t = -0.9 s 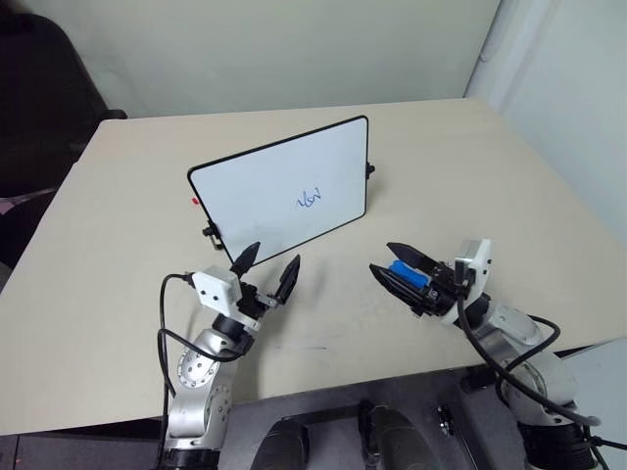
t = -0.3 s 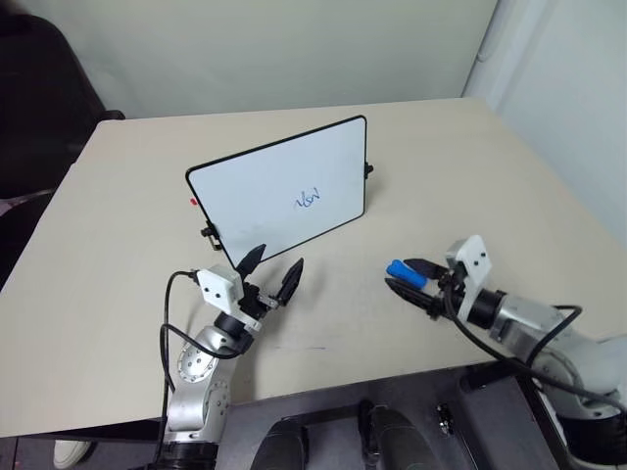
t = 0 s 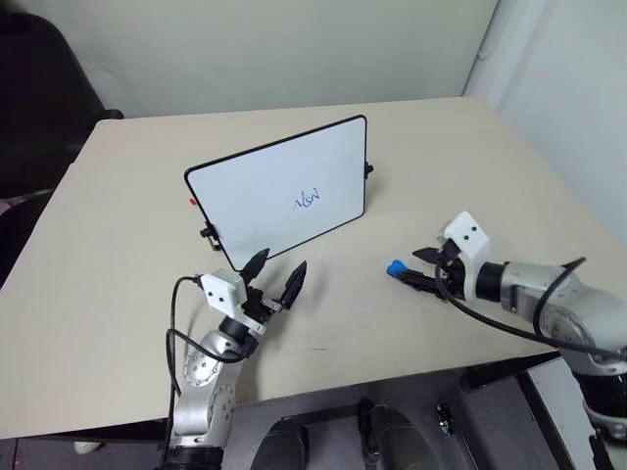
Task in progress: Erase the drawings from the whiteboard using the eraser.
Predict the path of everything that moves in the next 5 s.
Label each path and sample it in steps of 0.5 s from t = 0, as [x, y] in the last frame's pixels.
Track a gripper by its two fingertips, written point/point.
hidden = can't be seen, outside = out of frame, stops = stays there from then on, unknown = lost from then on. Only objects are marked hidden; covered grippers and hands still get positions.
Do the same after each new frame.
blue eraser: [408, 274] [410, 275] [409, 277] [400, 271] [353, 227] [320, 200] [312, 206] [298, 202] [289, 189] [296, 219] [302, 213]
black-framed whiteboard: [283, 189] [286, 189] [286, 189] [285, 189] [282, 188] [275, 188] [265, 189] [257, 189] stops
left gripper: [269, 248]/[306, 260] [260, 253]/[298, 264] [257, 255]/[296, 266] [259, 255]/[298, 266] [259, 253]/[298, 264] [258, 254]/[297, 264] [256, 257]/[295, 267] [254, 258]/[293, 269] [254, 257]/[293, 267] [254, 254]/[294, 264] [255, 252]/[295, 263]
right gripper: [395, 273]/[412, 253] [393, 282]/[409, 264] [395, 286]/[410, 269] [390, 276]/[401, 264] [342, 229]/[354, 220] [309, 201]/[323, 193] [301, 206]/[315, 199] [288, 202]/[301, 195] [279, 189]/[292, 181] [285, 218]/[298, 211] [291, 212]/[304, 205]

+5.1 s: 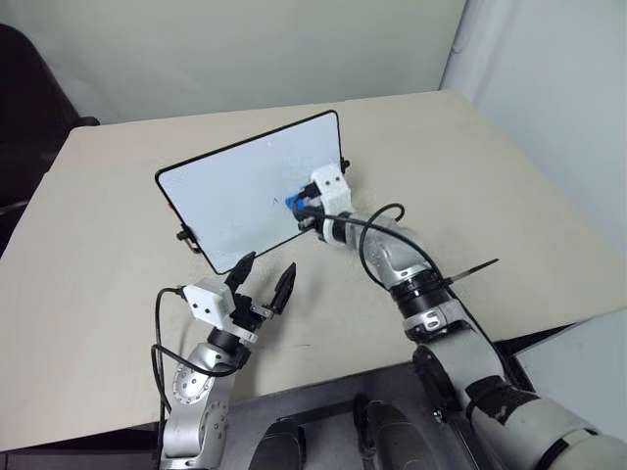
blue eraser: [303, 211] [301, 198] [274, 171] [291, 219] [288, 197] [286, 186] [283, 221] [297, 176] [328, 211] [366, 255] [386, 275]
black-framed whiteboard: [257, 189] [255, 187] [258, 188] [258, 189] [257, 188] [258, 188] [259, 188] [258, 188] [264, 188] [267, 189] [273, 189]
left gripper: [255, 252]/[295, 262] [255, 251]/[295, 261] [255, 252]/[295, 262] [255, 253]/[295, 263] [256, 252]/[296, 262] [257, 252]/[297, 262] [257, 252]/[296, 262] [258, 250]/[297, 260] [263, 250]/[302, 260] [278, 251]/[315, 262] [286, 252]/[323, 264]
right gripper: [292, 211]/[305, 204] [291, 198]/[304, 191] [265, 173]/[277, 164] [280, 219]/[294, 211] [279, 198]/[292, 190] [277, 187]/[290, 179] [273, 221]/[286, 213] [287, 176]/[300, 168] [317, 211]/[330, 203] [356, 256]/[369, 247] [383, 249]/[403, 237]

